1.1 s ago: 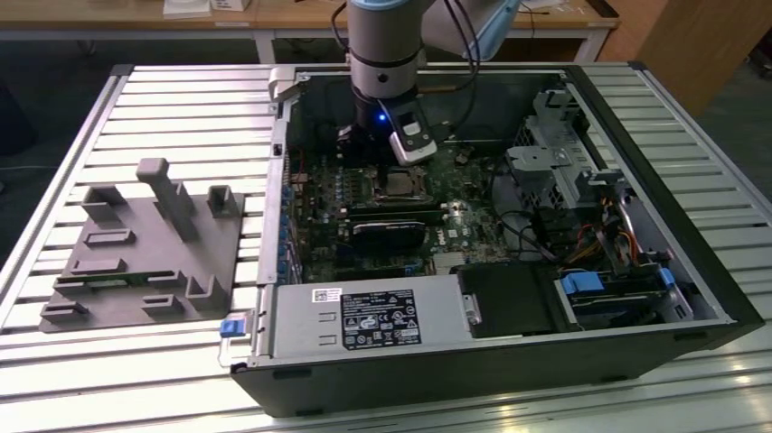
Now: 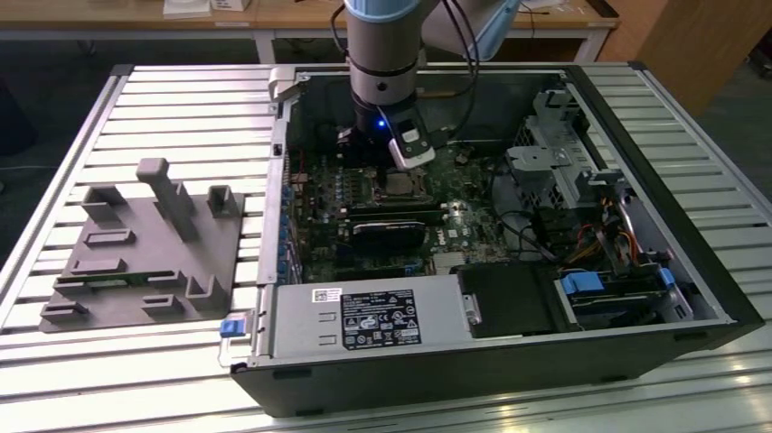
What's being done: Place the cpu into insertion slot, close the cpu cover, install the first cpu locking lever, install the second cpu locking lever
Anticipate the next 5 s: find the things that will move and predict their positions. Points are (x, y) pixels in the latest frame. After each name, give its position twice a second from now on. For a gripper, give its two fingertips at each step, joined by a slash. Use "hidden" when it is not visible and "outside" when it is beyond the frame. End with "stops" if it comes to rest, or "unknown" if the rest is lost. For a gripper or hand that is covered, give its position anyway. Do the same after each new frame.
gripper: (384, 185)/(383, 185) (384, 187)/(383, 187) (384, 187)/(384, 187) (386, 187)/(385, 187) (387, 187)/(387, 187) (390, 187)/(390, 187) (391, 187)/(391, 187) (395, 186)/(394, 186) stops

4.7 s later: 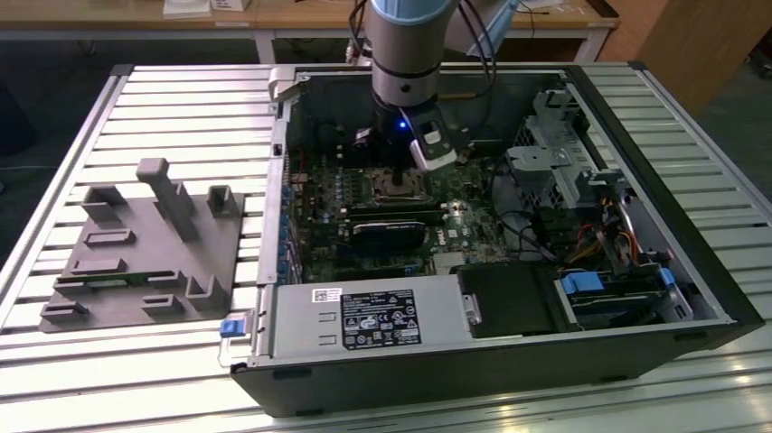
gripper: (399, 186)/(398, 186) (400, 190)/(399, 190) (398, 191)/(397, 191) (389, 192)/(388, 192) (385, 192)/(384, 192) stops

